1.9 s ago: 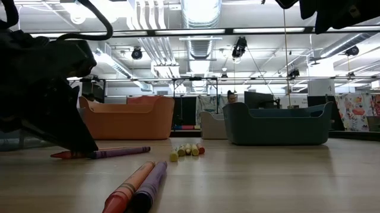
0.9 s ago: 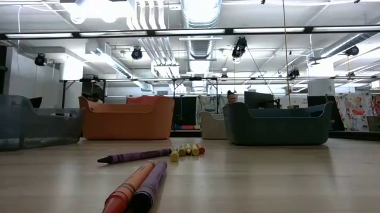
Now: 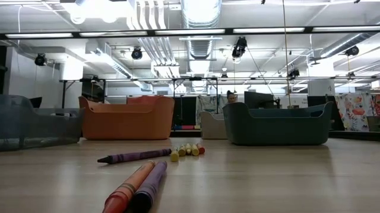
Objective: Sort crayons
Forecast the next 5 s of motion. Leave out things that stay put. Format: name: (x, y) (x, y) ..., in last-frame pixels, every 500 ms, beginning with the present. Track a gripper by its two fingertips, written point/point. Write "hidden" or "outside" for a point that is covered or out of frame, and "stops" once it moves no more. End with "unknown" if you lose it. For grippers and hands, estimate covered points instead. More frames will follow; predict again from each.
robot's left gripper: outside outside outside outside outside outside outside outside (140, 75)/(145, 64) (151, 81)/(153, 76) (157, 103)/(160, 97)
robot's right gripper: outside outside outside outside outside outside (267, 97)/(267, 97) (250, 89)/(254, 91) (220, 43)/(225, 48) (217, 31)/(222, 37) (219, 29)/(225, 36)

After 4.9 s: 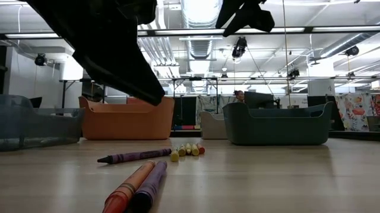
purple crayon: (135, 156) (135, 156) (129, 154) (118, 122) (107, 90) hidden hidden hidden hidden hidden hidden
robot's left gripper: (159, 100)/(162, 95) (143, 122)/(144, 121) (139, 155)/(141, 157) (126, 163)/(126, 164) (98, 128)/(98, 128) outside outside outside outside outside outside
robot's right gripper: (219, 30)/(225, 36) (219, 30)/(225, 36) (219, 29)/(225, 36) (219, 29)/(225, 36) (219, 27)/(225, 34) outside outside outside outside (220, 64)/(220, 64) (234, 106)/(234, 106)

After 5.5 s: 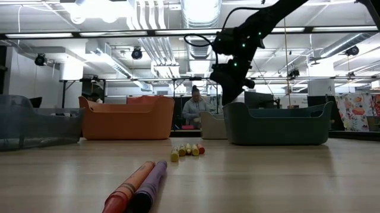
yellow crayon: (175, 154) (175, 154) (175, 154) (175, 154) (171, 155) (160, 139) (146, 96) (135, 63) hidden hidden (110, 50)
yellow crayon: (182, 150) (182, 150) (182, 150) (182, 150) (182, 150) (194, 150) (224, 150) (254, 149) (281, 148) (287, 148) (288, 148)
yellow crayon: (188, 149) (188, 149) (188, 149) (188, 149) (188, 149) (201, 149) (232, 148) (262, 148) (286, 147) (292, 147) (292, 147)
yellow crayon: (195, 150) (195, 150) (195, 150) (195, 150) (195, 150) (208, 149) (241, 149) (271, 148) (292, 147) (297, 147) (297, 147)
red crayon: (200, 149) (200, 149) (200, 149) (200, 149) (200, 149) (213, 148) (245, 147) (270, 147) hidden hidden hidden
robot's left gripper: outside outside (154, 44)/(162, 30) (158, 112)/(174, 99) (168, 144)/(187, 140) (148, 161)/(163, 162) (135, 159)/(135, 159) (154, 31)/(154, 31) outside outside (118, 73)/(118, 73)
robot's right gripper: (225, 103)/(227, 103) (225, 90)/(227, 91) (222, 35)/(224, 38) (222, 10)/(224, 14) (230, 6)/(232, 10) (232, 8)/(234, 12) (233, 6)/(234, 10) outside/(230, 3) outside outside outside

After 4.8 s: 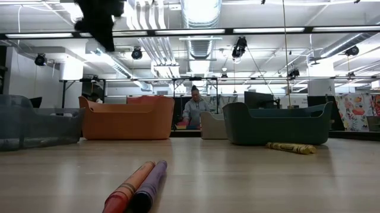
yellow crayon: (288, 148) (288, 148) (288, 148) (288, 148) (288, 148) (288, 148) (282, 148) (268, 148) (244, 149) (235, 149) (237, 149)
yellow crayon: (292, 147) (292, 147) (292, 147) (292, 147) (292, 147) (292, 147) (287, 147) (276, 148) (258, 148) (251, 148) (252, 148)
yellow crayon: (297, 147) (297, 147) (297, 147) (297, 147) (297, 147) (297, 147) (294, 147) (289, 148) (280, 148) (272, 148) (270, 149)
red crayon: hidden hidden hidden hidden hidden hidden hidden hidden (295, 136) (291, 119) hidden
robot's left gripper: (112, 51)/(112, 51) (124, 88)/(124, 88) (119, 100)/(120, 100) (128, 78)/(132, 76) (158, 2)/outside outside stops
robot's right gripper: outside outside outside outside (307, 47)/(311, 51) (318, 102)/(323, 104) (307, 133)/(312, 133) (309, 147)/(313, 146) (311, 154)/(311, 154) (311, 68)/(311, 68) (268, 5)/(268, 6)

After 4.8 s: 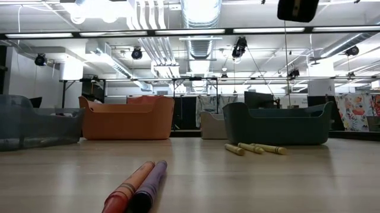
purple crayon: (148, 187) (148, 187) (148, 187) (148, 187) (148, 187) (148, 187) (148, 187) (148, 187) (148, 187) (173, 186) (195, 186)
robot's left gripper: outside outside outside outside outside (166, 10)/(172, 0) (85, 55)/(98, 42) (113, 86)/(134, 70) (126, 145)/(148, 135) (121, 149)/(144, 144) (136, 174)/(159, 167)
robot's right gripper: outside (269, 69)/(269, 69) (295, 118)/(295, 118) (287, 124)/(287, 124) (279, 116)/(277, 117) (261, 64)/(262, 67) (263, 30)/(264, 34) stops

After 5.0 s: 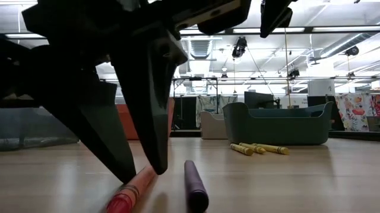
red crayon: (132, 189) (120, 189) (98, 148) (92, 86) hidden hidden hidden hidden hidden (255, 61) (270, 102)
purple crayon: (195, 186) (205, 186) stops
robot's left gripper: (136, 174)/(159, 167) (128, 184)/(148, 180) (130, 173)/(130, 173) (149, 15)/(149, 15) outside outside outside outside outside outside outside
robot's right gripper: (264, 32)/(264, 36) (264, 32)/(264, 36) (264, 32)/(264, 36) outside/(267, 2) outside outside outside outside outside (264, 66)/(264, 66) (276, 104)/(275, 104)

